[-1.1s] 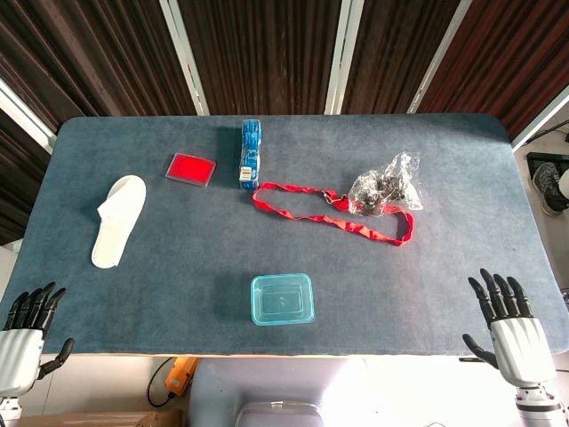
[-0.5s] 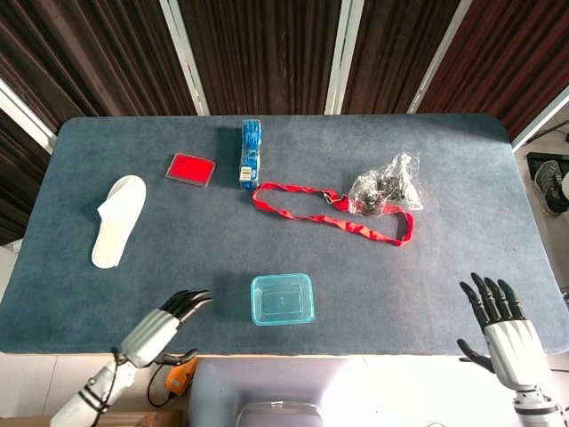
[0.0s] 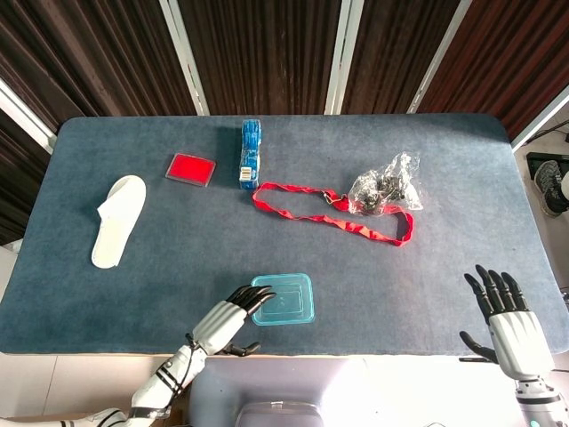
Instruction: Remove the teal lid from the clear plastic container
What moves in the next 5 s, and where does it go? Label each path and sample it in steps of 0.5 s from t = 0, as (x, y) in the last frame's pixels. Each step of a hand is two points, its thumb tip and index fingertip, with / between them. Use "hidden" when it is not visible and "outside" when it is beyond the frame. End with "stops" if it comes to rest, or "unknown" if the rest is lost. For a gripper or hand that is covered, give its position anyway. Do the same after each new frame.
left robot hand: (259, 344)/(275, 294) (265, 329)/(281, 282) (265, 326)/(283, 279) (265, 323)/(282, 275) (264, 321)/(280, 271) (268, 327)/(286, 278) (265, 327)/(283, 278) stops
right robot hand: (461, 333)/(465, 274) (460, 333)/(463, 275) (459, 335)/(462, 276) (458, 335)/(460, 277) (456, 335)/(457, 278) (433, 331)/(423, 276) (349, 329)/(328, 297) (312, 334)/(295, 309) (306, 332)/(290, 306) stops

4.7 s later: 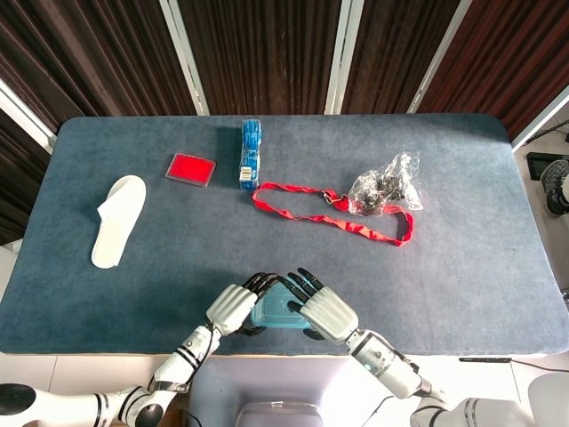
teal plastic lid: (282, 302) (282, 302) (282, 302) (282, 302) (281, 302) (282, 301) (286, 295) (291, 282) (343, 247) (358, 271) (361, 282)
left robot hand: (264, 327)/(279, 279) (264, 327)/(279, 279) (264, 328)/(280, 281) (263, 329)/(280, 282) (261, 330)/(278, 284) (261, 332)/(281, 283) (260, 321)/(277, 277) (247, 308)/(261, 263) (202, 291)/(212, 245) (166, 290)/(170, 242) (138, 299)/(143, 249)
right robot hand: (304, 331)/(288, 303) (304, 331)/(289, 302) (302, 329)/(287, 301) (299, 328)/(286, 301) (296, 326)/(283, 302) (296, 322)/(285, 299) (298, 315)/(288, 293) (302, 289)/(298, 274) (352, 259)/(346, 244) (372, 290)/(341, 243) (385, 321)/(353, 270)

